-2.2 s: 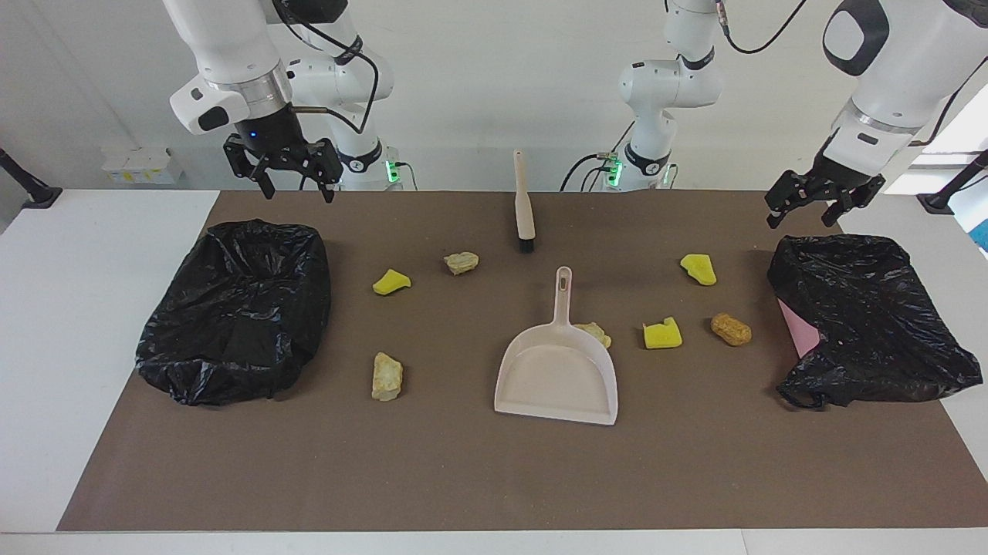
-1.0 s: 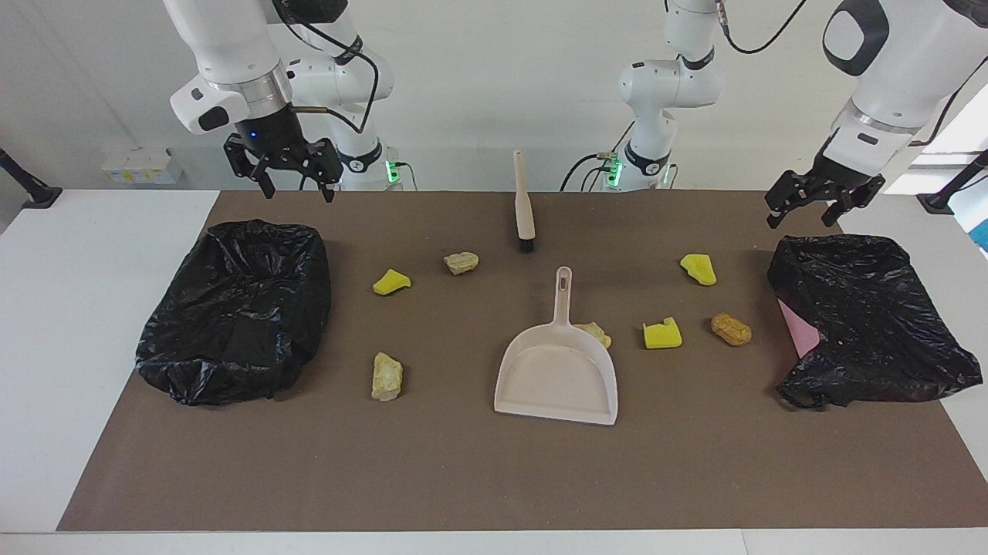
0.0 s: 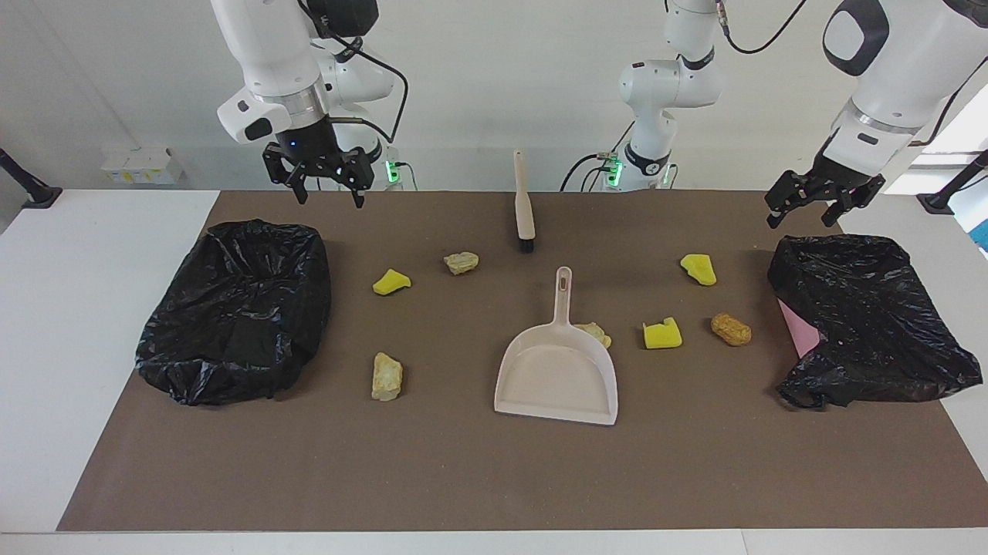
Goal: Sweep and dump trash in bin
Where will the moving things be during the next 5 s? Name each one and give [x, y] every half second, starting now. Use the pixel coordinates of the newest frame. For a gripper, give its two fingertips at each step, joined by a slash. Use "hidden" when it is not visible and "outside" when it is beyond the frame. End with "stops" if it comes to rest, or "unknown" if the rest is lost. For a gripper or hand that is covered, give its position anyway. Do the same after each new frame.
beige dustpan: [557, 361] [557, 361] [557, 361] [557, 361] [557, 361] [557, 361] [557, 361] [548, 364] [526, 372] [522, 374] [511, 360]
robot's left gripper: [775, 224]/[826, 222] [775, 224]/[826, 222] [775, 224]/[826, 222] [775, 224]/[826, 222] [775, 224]/[826, 222] [775, 224]/[826, 222] [767, 223]/[818, 222] [730, 237]/[778, 239] [718, 235]/[766, 238] [686, 234]/[734, 240] [616, 246]/[660, 252]
robot's right gripper: [317, 206]/[369, 210] [373, 239]/[424, 241] [457, 279]/[505, 282] [514, 283]/[560, 288] [538, 296]/[582, 301] [547, 296]/[589, 300] [548, 298]/[584, 303] [551, 303]/[565, 306] [520, 306]/[535, 307] [469, 305]/[483, 300] [432, 314]/[441, 302]

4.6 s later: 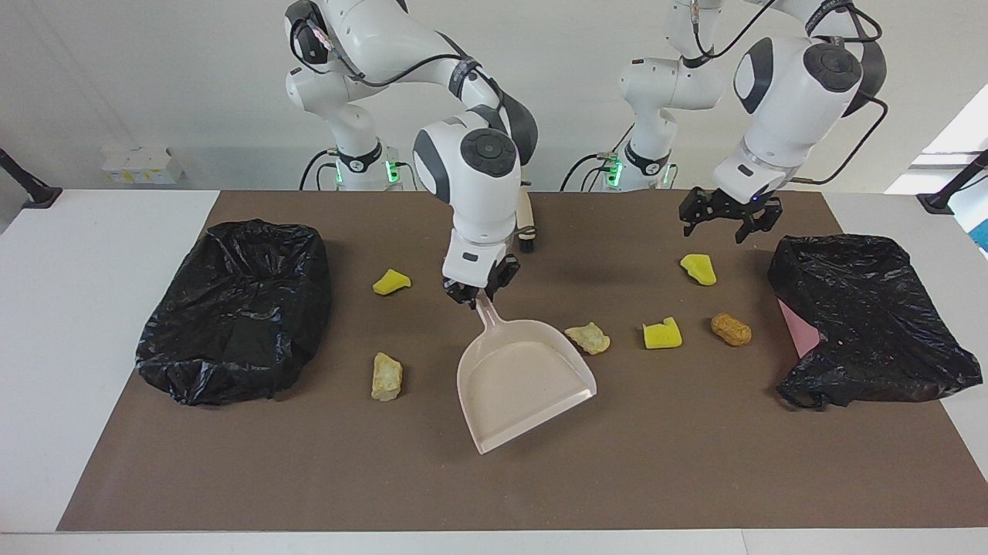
beige dustpan: [520, 375] [508, 355] [487, 341] [488, 328] stops
beige hand brush: [523, 205] [523, 205] [523, 205] [523, 205] [523, 205] [523, 205] [526, 212] [563, 237] [630, 261] [673, 270] [740, 293]
robot's left gripper: [671, 236]/[718, 243] [600, 247]/[643, 253] [554, 237]/[594, 242] [522, 216]/[559, 220] [503, 184]/[538, 187] [504, 178]/[527, 179] [513, 182]/[523, 182] [541, 203]/[551, 201] [597, 232]/[606, 228] [669, 249]/[678, 243] [714, 259]/[723, 254]
robot's right gripper: [456, 304]/[470, 297] [423, 320]/[430, 307] [413, 324]/[414, 311] [423, 331]/[423, 318] stops

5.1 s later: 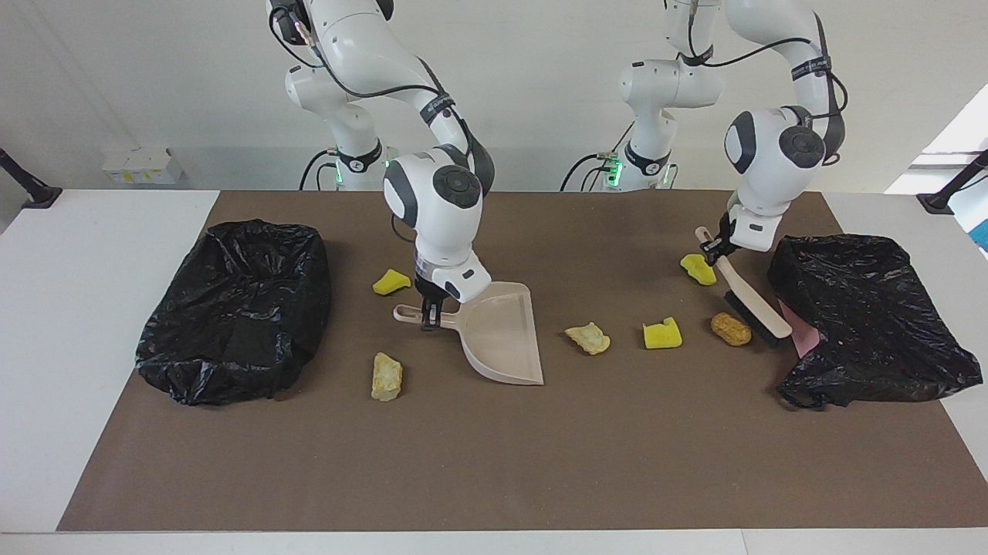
beige hand brush: [750, 296] [686, 308] [601, 305] [529, 289] [574, 299] [654, 291] [700, 255] [696, 236] [669, 254] [638, 286] [590, 298]
pale bread piece: [588, 338] [588, 338] [552, 359] [511, 362] stops
yellow sponge block: [662, 333] [641, 338] [572, 350] [506, 346] stops
brown nugget: [730, 328] [671, 337] [584, 335] [514, 323] stops
yellow sponge wedge: [699, 268] [699, 268] [699, 268] [699, 268] [699, 268] [699, 268] [699, 268] [697, 270] [673, 289] [628, 316] [574, 331]
robot's left gripper: [711, 263]/[720, 259] [660, 273]/[671, 272] [584, 271]/[595, 271] [517, 251]/[527, 253] [543, 265]/[553, 264] [620, 269]/[629, 264] [662, 235]/[669, 227] [658, 209]/[665, 201] [638, 228]/[645, 222] [619, 251]/[628, 248] [563, 266]/[573, 264]

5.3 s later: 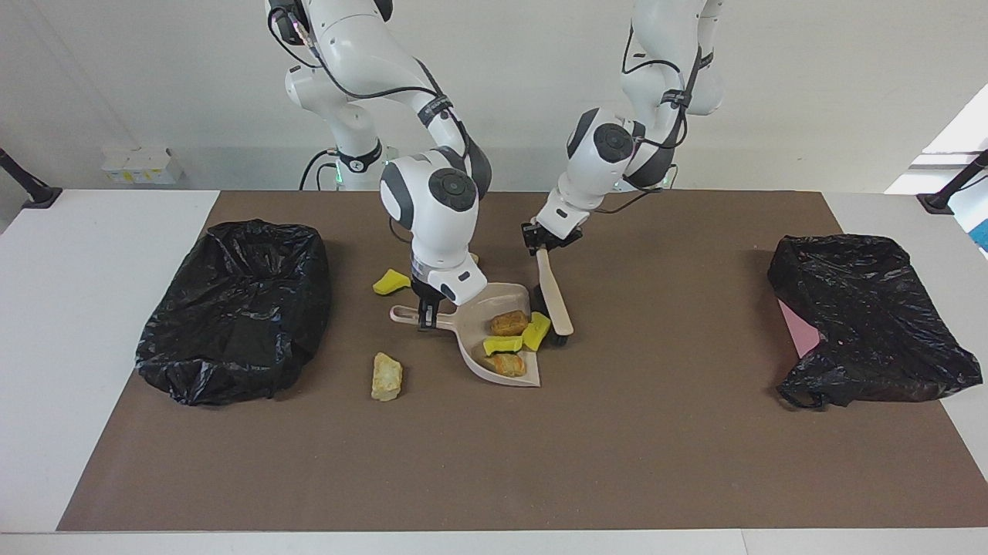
beige dustpan: [488, 331] [486, 333] [486, 333] [476, 339] [429, 338] [342, 302] [266, 270] [220, 257] [199, 255] [188, 251] [161, 237]
beige hand brush: [551, 290] [516, 278] [547, 276] [563, 266] [540, 232] stops
pale bread piece: [505, 364] [497, 364] [497, 364] [485, 371] [437, 370] [346, 336] [269, 301] [227, 284] [227, 290] [249, 299] [247, 304]
yellow sponge block: [502, 345] [490, 347] [489, 347] [480, 353] [431, 352] [342, 313] [265, 277] [222, 262] [226, 269] [256, 279] [241, 284]
brown nugget: [508, 322] [477, 321] [477, 321] [470, 325] [423, 322] [334, 288] [257, 256] [215, 242] [225, 246] [267, 255] [250, 262]
yellow sponge wedge: [536, 330] [507, 324] [512, 318] [505, 323] [462, 319] [378, 283] [300, 251] [254, 240] [254, 250] [278, 264] [272, 264]
robot's left gripper: [530, 254]/[541, 253] [502, 239]/[512, 240] [532, 236]/[542, 236] [546, 230]/[557, 228] [522, 201]/[532, 199] [520, 204]/[530, 202] [514, 208]/[542, 204] [532, 239]/[566, 230] [582, 276]/[618, 268] [660, 274]/[700, 267] [696, 260]/[744, 261]
robot's right gripper: [423, 330]/[424, 317] [421, 330]/[422, 318] [421, 330]/[422, 318] [412, 332]/[415, 319] [354, 327]/[358, 314] [253, 293]/[260, 280] [169, 258]/[176, 245] [131, 239]/[139, 227] [118, 235]/[125, 223] [109, 224]/[113, 211] [79, 197]/[85, 185]

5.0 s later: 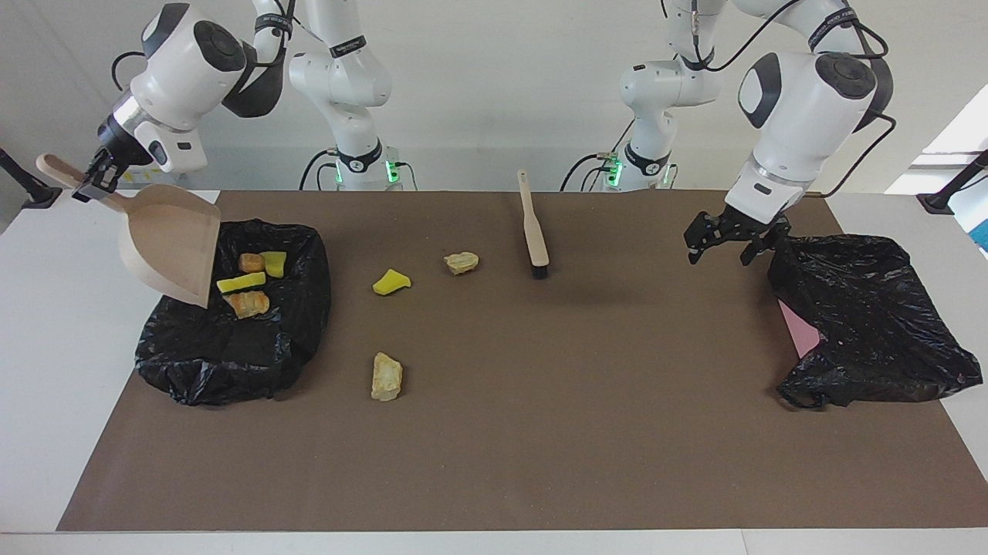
beige dustpan: [161, 237] [208, 253] [309, 294] [415, 343] [512, 374] [553, 373] [571, 372] stops
robot's left gripper: [695, 260]/[743, 261] [733, 227]/[785, 230] [739, 208]/[794, 215] stops
robot's right gripper: [80, 197]/[85, 185] [125, 208]/[130, 195] [224, 245]/[233, 235] [344, 285]/[357, 277] [455, 305]/[471, 301] [525, 303]/[540, 302] [553, 309]/[568, 309] [553, 309]/[568, 309] [550, 310]/[564, 310] [547, 301]/[574, 301] [526, 237]/[563, 237]

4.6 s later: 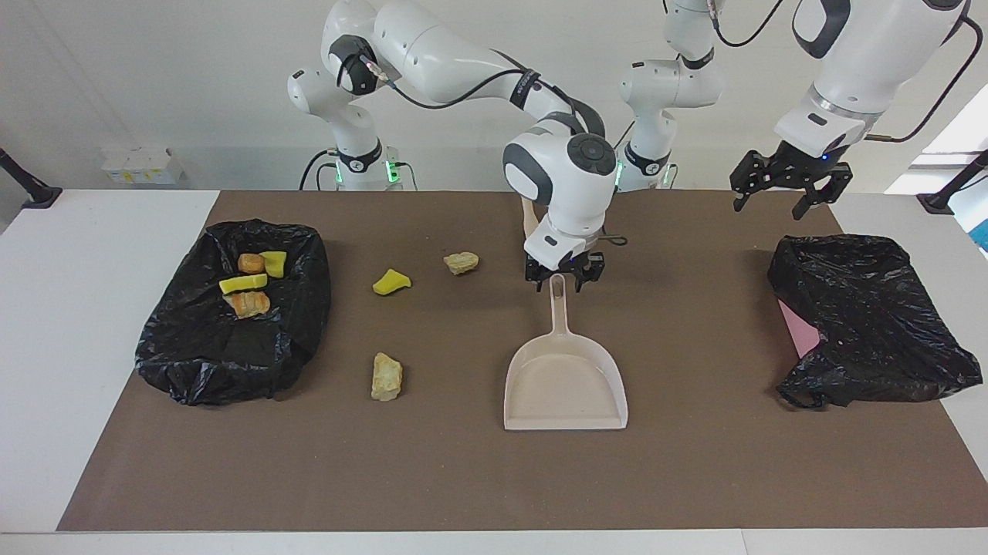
beige hand brush: [533, 230] [533, 230] [533, 230] [533, 230] [533, 230] [533, 230] [537, 227] [515, 218] [454, 225] [405, 230] [379, 237]
robot's right gripper: [540, 288]/[574, 289] [520, 219]/[558, 218] [510, 188]/[545, 186] [509, 189]/[539, 184] [511, 195]/[539, 190] [514, 198]/[536, 195] [523, 196]/[533, 195] [510, 183]/[521, 182] [456, 181]/[466, 183] [421, 192]/[431, 196] [399, 196]/[407, 201]

